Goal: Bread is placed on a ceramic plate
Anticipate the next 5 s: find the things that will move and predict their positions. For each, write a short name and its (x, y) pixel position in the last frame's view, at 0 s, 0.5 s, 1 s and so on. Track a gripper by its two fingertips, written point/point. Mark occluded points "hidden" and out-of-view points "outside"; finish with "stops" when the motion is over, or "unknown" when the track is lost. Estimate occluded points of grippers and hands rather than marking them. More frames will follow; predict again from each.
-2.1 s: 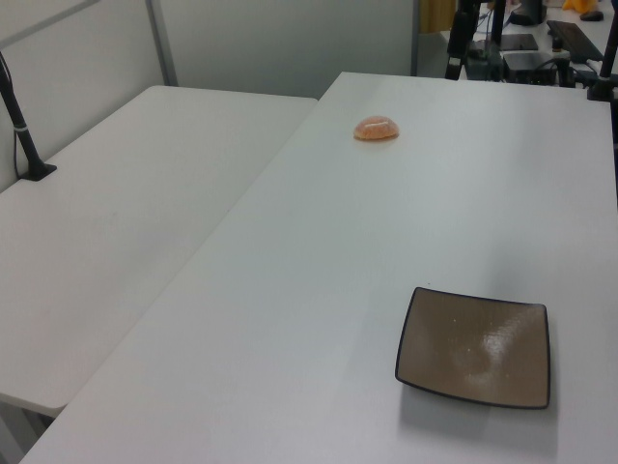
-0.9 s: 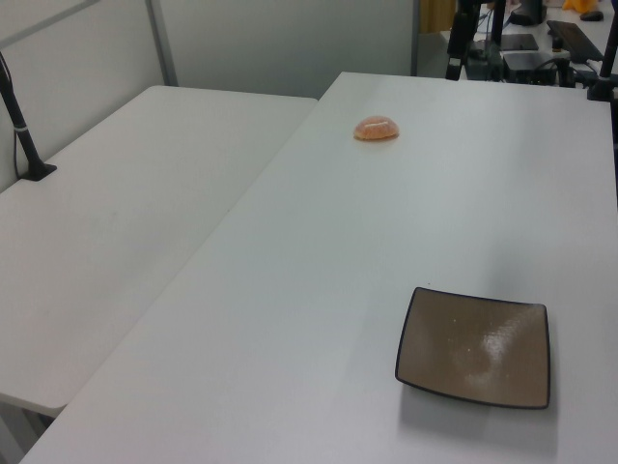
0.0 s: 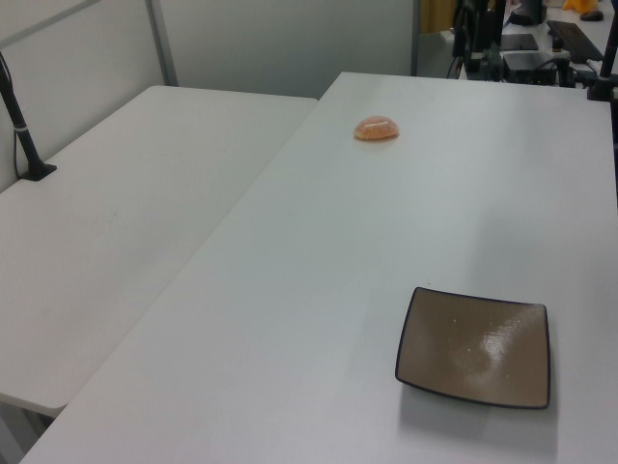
oval bread roll: (377, 129) (377, 129) (377, 129) (377, 129) (377, 129) (377, 129) (376, 129) (375, 129) (374, 117) (381, 93) (395, 71)
gripper: (457, 57)/(470, 73) (428, 54)/(436, 73) (404, 57)/(404, 79) (386, 75)/(383, 98) (377, 96)/(372, 119) (377, 109)/(371, 132) (379, 116)/(373, 139) (376, 124)/(373, 136) (373, 118)/(371, 126) (379, 92)/(376, 101) (393, 73)/(389, 80)

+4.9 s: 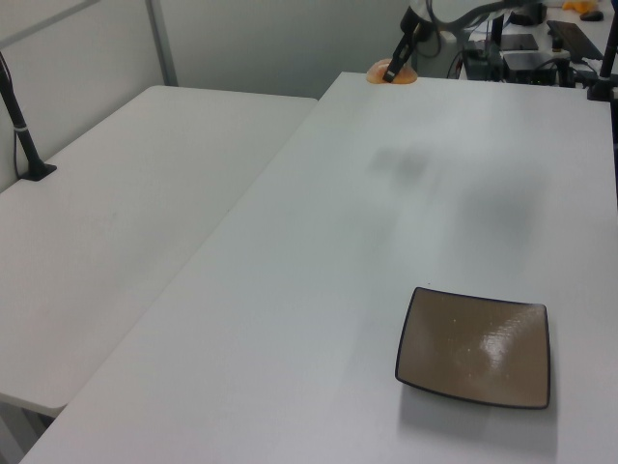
oval bread roll: (391, 72) (423, 63) (454, 71) (464, 108) (483, 156) (491, 235) (476, 310) (471, 340) (471, 348) (471, 354) (471, 355)
gripper: (391, 73)/(387, 81) (424, 63)/(420, 69) (452, 75)/(448, 80) (461, 111)/(458, 117) (481, 157)/(479, 166) (486, 235)/(484, 248) (471, 307)/(467, 323) (467, 340)/(463, 357) (471, 340)/(464, 369) (473, 331)/(463, 373) (456, 294)/(442, 332)

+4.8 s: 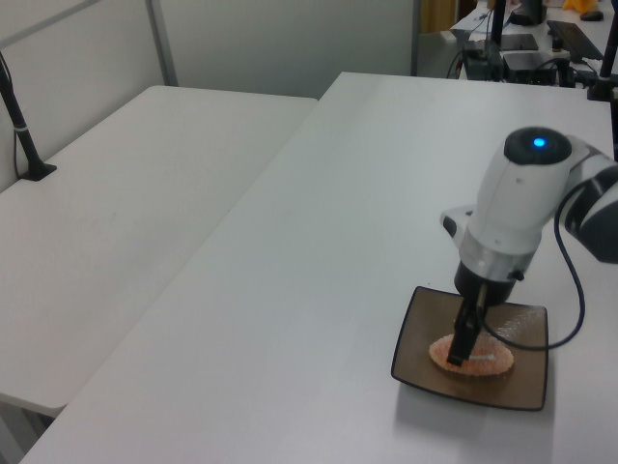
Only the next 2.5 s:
gripper: (467, 323)/(455, 364) (450, 250)/(430, 284) (449, 183)/(420, 207) (480, 107)/(458, 125) (487, 68)/(478, 84) (465, 67)/(457, 82)

